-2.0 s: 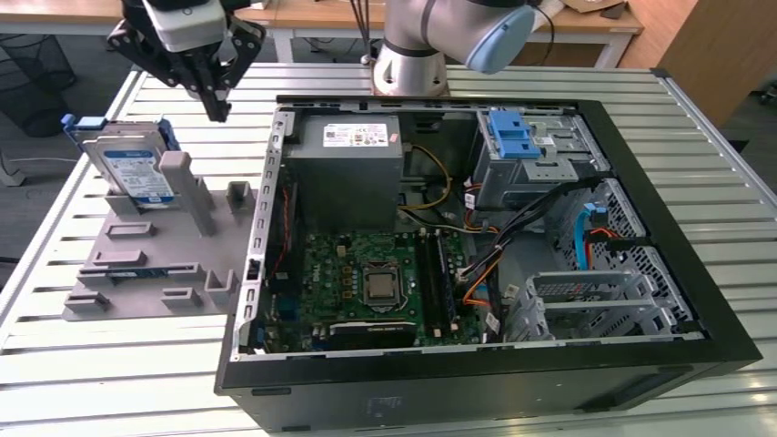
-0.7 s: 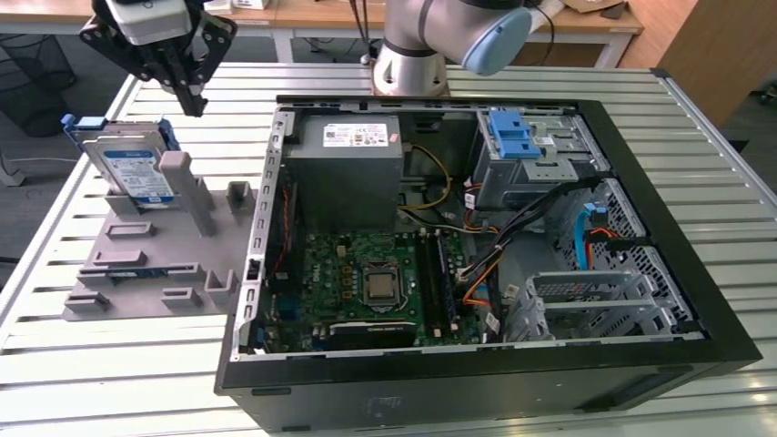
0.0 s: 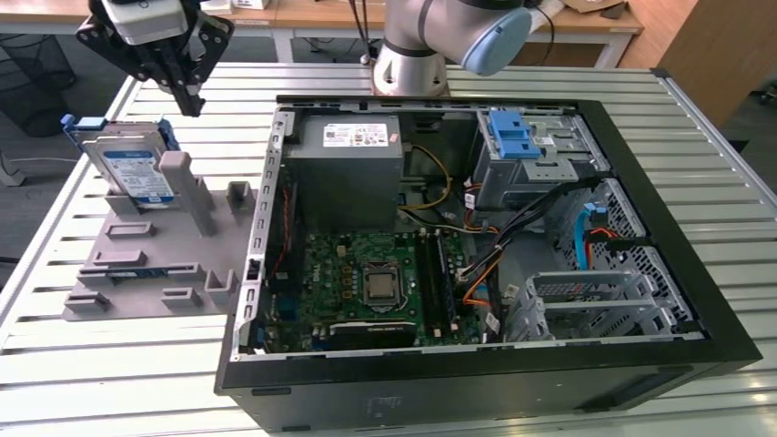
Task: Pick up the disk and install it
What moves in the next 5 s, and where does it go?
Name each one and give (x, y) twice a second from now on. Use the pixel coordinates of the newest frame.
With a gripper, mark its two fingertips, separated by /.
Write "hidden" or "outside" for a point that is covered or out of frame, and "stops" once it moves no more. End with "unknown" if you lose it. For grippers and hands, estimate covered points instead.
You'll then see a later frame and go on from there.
gripper: (196, 113)/(195, 113) (195, 113)/(194, 113) (193, 113)/(192, 113) (192, 113)/(191, 113) (191, 113)/(191, 113) (188, 113)/(188, 113) (184, 113)/(184, 113) (180, 114)/(180, 113) stops

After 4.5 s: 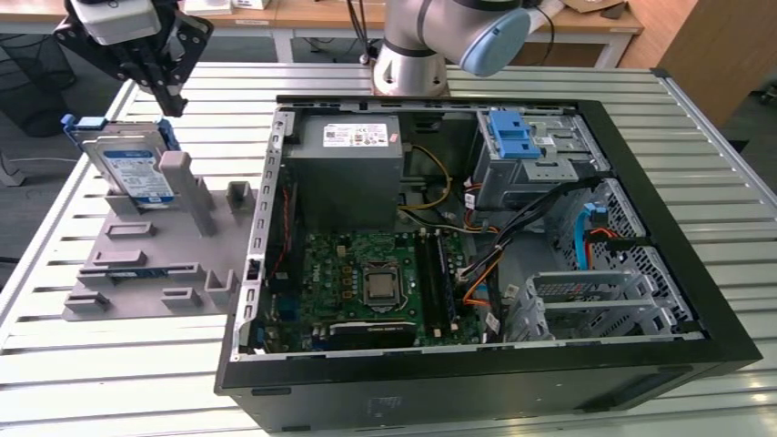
gripper: (178, 114)/(178, 114) (176, 114)/(175, 114) (173, 114)/(172, 114) (169, 114)/(169, 114) (166, 114)/(165, 114) (164, 114)/(163, 114) (163, 114)/(162, 114) (163, 114)/(162, 114) (162, 114)/(161, 114) (157, 112)/(157, 112) (149, 109)/(149, 109)

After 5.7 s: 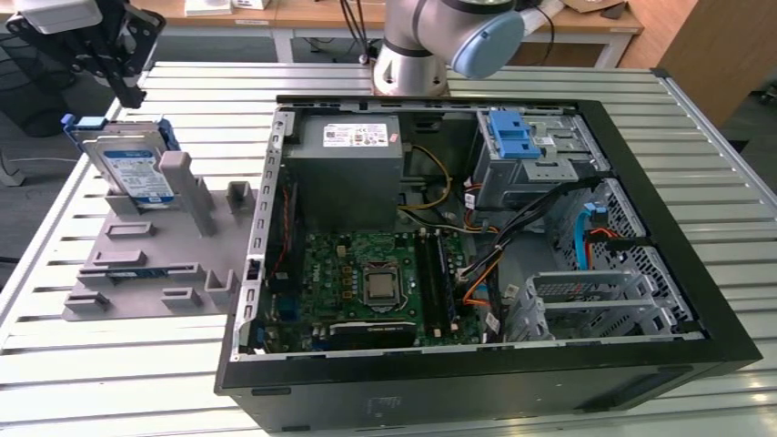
gripper: (136, 105)/(136, 105) (128, 107)/(127, 107) (127, 107)/(126, 107) (123, 106)/(123, 106) (107, 103)/(106, 103) (97, 100)/(96, 100) (89, 99)/(88, 99) (82, 99)/(81, 99) stops

